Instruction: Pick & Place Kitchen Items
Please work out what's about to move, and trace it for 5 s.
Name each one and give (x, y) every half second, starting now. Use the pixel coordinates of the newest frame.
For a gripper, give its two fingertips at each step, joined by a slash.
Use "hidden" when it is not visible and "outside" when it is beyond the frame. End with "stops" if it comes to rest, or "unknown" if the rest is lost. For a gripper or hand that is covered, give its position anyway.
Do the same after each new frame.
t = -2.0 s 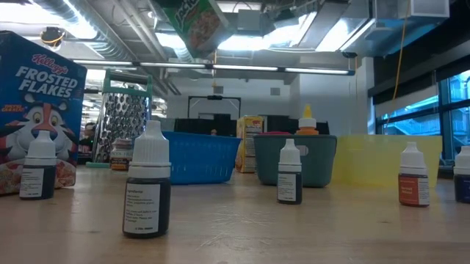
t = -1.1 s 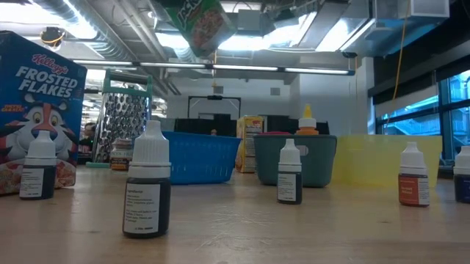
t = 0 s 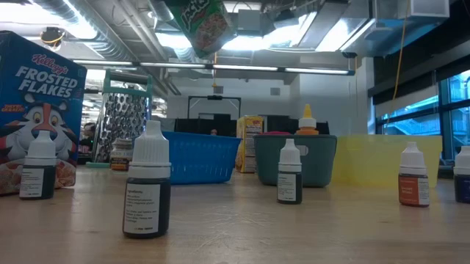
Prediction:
green Apple Jacks cereal box: (199, 17) (203, 22) (238, 40) (285, 45) (332, 29) (390, 13) (405, 24) (365, 69) (351, 86) (356, 85) (360, 83)
robot's left gripper: (192, 3)/(186, 0) (193, 1)/outside outside outside outside outside outside outside outside outside outside
robot's right gripper: outside outside/(204, 2) (224, 22)/(229, 23) (280, 33)/(281, 33) outside/(305, 1) outside (412, 9)/(407, 19) (355, 55)/(354, 58) (346, 70)/(348, 73) (360, 94)/(360, 94) (369, 71)/(368, 74)

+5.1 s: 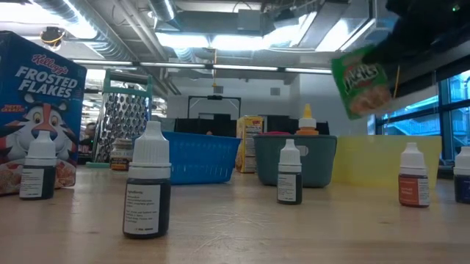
green Apple Jacks cereal box: (361, 82) (349, 109) (346, 132) (348, 140) (349, 141) stops
robot's left gripper: outside (200, 6)/(193, 1) (200, 6)/(192, 1) (200, 6)/(192, 1) (200, 6)/(192, 1) (200, 6)/(192, 1) (200, 6)/(193, 0) (199, 8)/outside (198, 9)/outside (197, 6)/outside (173, 14)/(165, 1)
robot's right gripper: (361, 60)/(359, 64) (348, 91)/(347, 94) (347, 116)/(347, 119) (349, 122)/(349, 125) (348, 123)/(349, 126) (345, 116)/(346, 120) (337, 83)/(338, 89) outside/(357, 1) outside outside/(357, 7) outside/(352, 12)

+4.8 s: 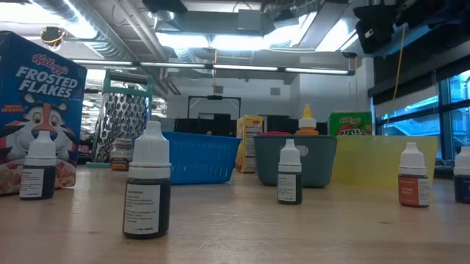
robot's left gripper: (184, 11)/outside (169, 10)/outside (156, 44)/(151, 40) (145, 77)/(138, 72) (141, 108)/(130, 104) (140, 122)/(129, 119) (129, 139)/(118, 138) (131, 139)/(119, 138) (133, 135)/(122, 135) (137, 133)/(126, 133) (140, 133)/(129, 133)
robot's right gripper: outside/(355, 10) outside/(352, 12) outside/(353, 13) outside/(353, 18) (374, 6)/(350, 30) (372, 15)/(349, 38) (376, 10)/(351, 34) stops

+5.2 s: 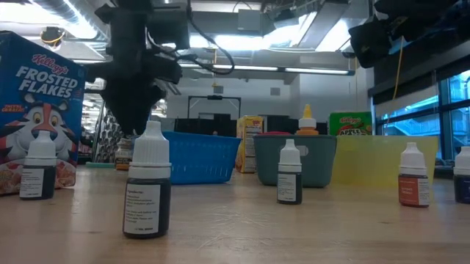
small spice jar: (126, 155) (131, 155) stops
robot's left gripper: (140, 135)/(129, 135) (141, 145)/(129, 146) (140, 146)/(130, 146) (130, 146)/(125, 146) (130, 146)/(124, 146) (133, 146)/(128, 146) (133, 147)/(126, 147) (139, 146)/(129, 147) stops

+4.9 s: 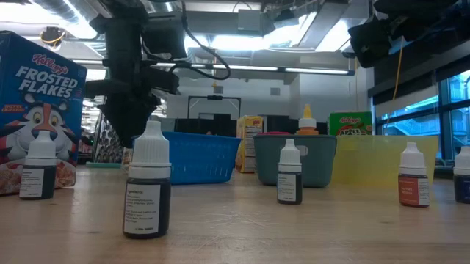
small spice jar: (134, 155) (131, 155) (131, 155) (131, 155) (132, 155) (132, 155) (132, 155) (132, 155) (132, 155) (133, 156) (148, 133)
robot's left gripper: (138, 145)/(128, 147) (137, 145)/(126, 147) (137, 144)/(125, 147) (137, 144)/(126, 147) (137, 144)/(126, 147) (137, 144)/(124, 147) (137, 144)/(126, 147) (141, 144)/(129, 147) (142, 144)/(130, 147) (141, 154)/(130, 157) (134, 147)/(124, 151)

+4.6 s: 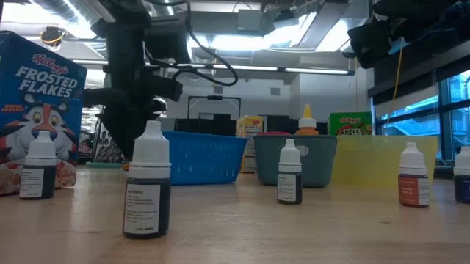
small spice jar: (133, 156) (152, 127) (172, 98) (189, 83) (193, 123) (189, 146) (184, 154) stops
blue plastic basket: (193, 157) (193, 157) (193, 157) (193, 157) (193, 157) (188, 157) (183, 158) stops
robot's left gripper: (141, 154)/(130, 157) (132, 143)/(122, 148) (149, 100)/(141, 101) (190, 82)/(183, 77) (196, 119)/(188, 115) (187, 154)/(178, 153) stops

